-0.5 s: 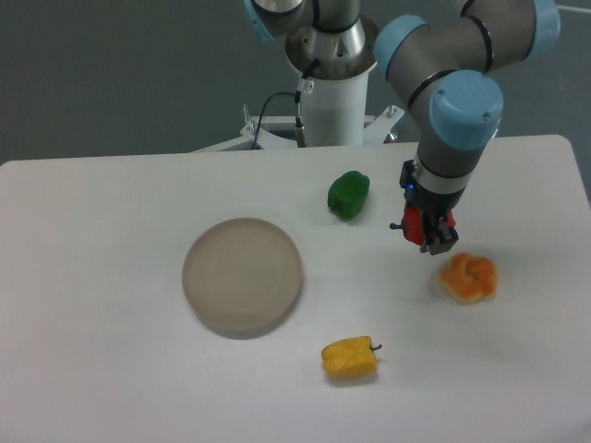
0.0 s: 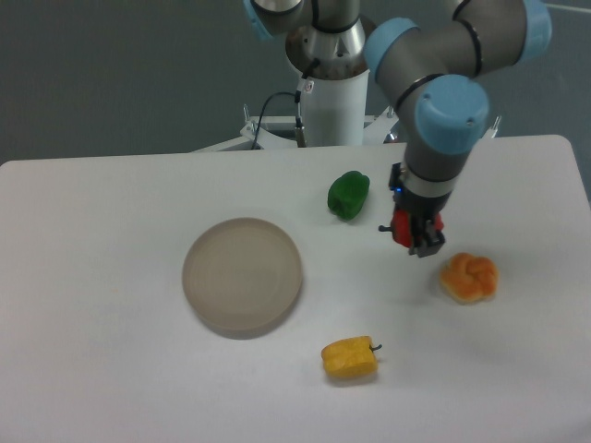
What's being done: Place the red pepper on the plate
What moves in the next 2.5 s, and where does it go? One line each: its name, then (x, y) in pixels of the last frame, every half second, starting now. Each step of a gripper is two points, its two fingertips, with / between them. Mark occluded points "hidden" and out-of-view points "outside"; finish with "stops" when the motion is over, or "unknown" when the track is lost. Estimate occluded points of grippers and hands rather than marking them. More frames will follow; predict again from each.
red pepper: (416, 227) (313, 215) (240, 245) (235, 256) (230, 267) (226, 276)
robot gripper: (428, 251)/(412, 220) (312, 241)/(309, 209) (234, 268)/(236, 235) (279, 260)/(277, 225) (325, 253)/(317, 215) (360, 247)/(349, 207)

